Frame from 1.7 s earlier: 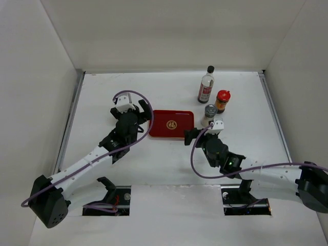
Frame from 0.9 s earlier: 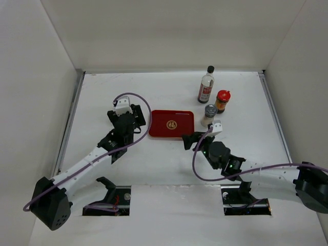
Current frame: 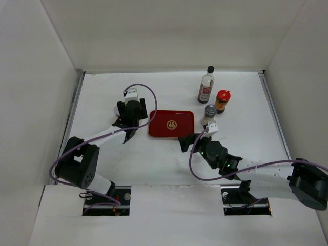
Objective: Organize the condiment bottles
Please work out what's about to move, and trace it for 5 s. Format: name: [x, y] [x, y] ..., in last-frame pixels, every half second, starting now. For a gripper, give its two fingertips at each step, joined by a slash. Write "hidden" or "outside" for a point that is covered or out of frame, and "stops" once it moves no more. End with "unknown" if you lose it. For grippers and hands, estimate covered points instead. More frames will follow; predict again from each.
small jar with white lid: [120, 114] [120, 114] [120, 114] [120, 114] hidden hidden hidden hidden hidden hidden [158, 126]
robot's left gripper: [128, 110]/[141, 109] [134, 106]/[145, 106] [152, 107]/[163, 108] [154, 108]/[166, 110] [130, 102]/[148, 99] [112, 114]/[127, 107] [114, 113]/[124, 108] [139, 119]/[151, 118] [152, 120]/[163, 120] [152, 121]/[164, 121] [144, 115]/[161, 115]
robot's right gripper: [179, 137]/[193, 134] [179, 137]/[193, 134] [187, 131]/[201, 130] [188, 130]/[201, 129] [188, 130]/[202, 129] [187, 131]/[201, 130] [186, 131]/[200, 131] [186, 132]/[200, 131] [186, 131]/[200, 130] [189, 131]/[198, 130] [192, 122]/[207, 123]

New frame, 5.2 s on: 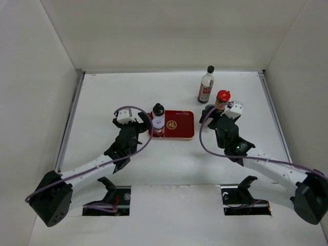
grinder bottle with grey cap: [209, 115] [209, 115] [207, 115] [194, 111] [178, 114] [172, 115] stops
sauce jar with red lid: [222, 101] [222, 101] [222, 101] [222, 101] [222, 101] [222, 101] hidden [222, 101] [215, 103] [200, 106] [188, 109]
robot's left gripper: [131, 116]/[148, 113] [125, 122]/[140, 116] stops
robot's right gripper: [203, 110]/[220, 115] [204, 106]/[221, 110] [203, 106]/[216, 108] [196, 101]/[209, 103] [169, 106]/[181, 105] [165, 104]/[179, 103] [199, 91]/[216, 95] [220, 92]/[236, 97] [218, 94]/[229, 98] [197, 100]/[210, 101] [182, 104]/[195, 103]

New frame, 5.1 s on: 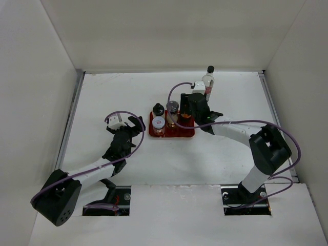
tall clear bottle with red label: [206, 85] [206, 85] [206, 85] [206, 85] [208, 86] [209, 93] [193, 106] [177, 119] stops
robot's right gripper: [182, 104]/[195, 103] [186, 93]/[202, 94] [209, 61]/[226, 65] [206, 66]/[219, 67] [209, 67]/[215, 68] [218, 75]/[224, 76] [196, 91]/[203, 91] [173, 101]/[180, 99] [167, 103]/[184, 99] [208, 115]/[225, 118] [209, 122]/[223, 128]

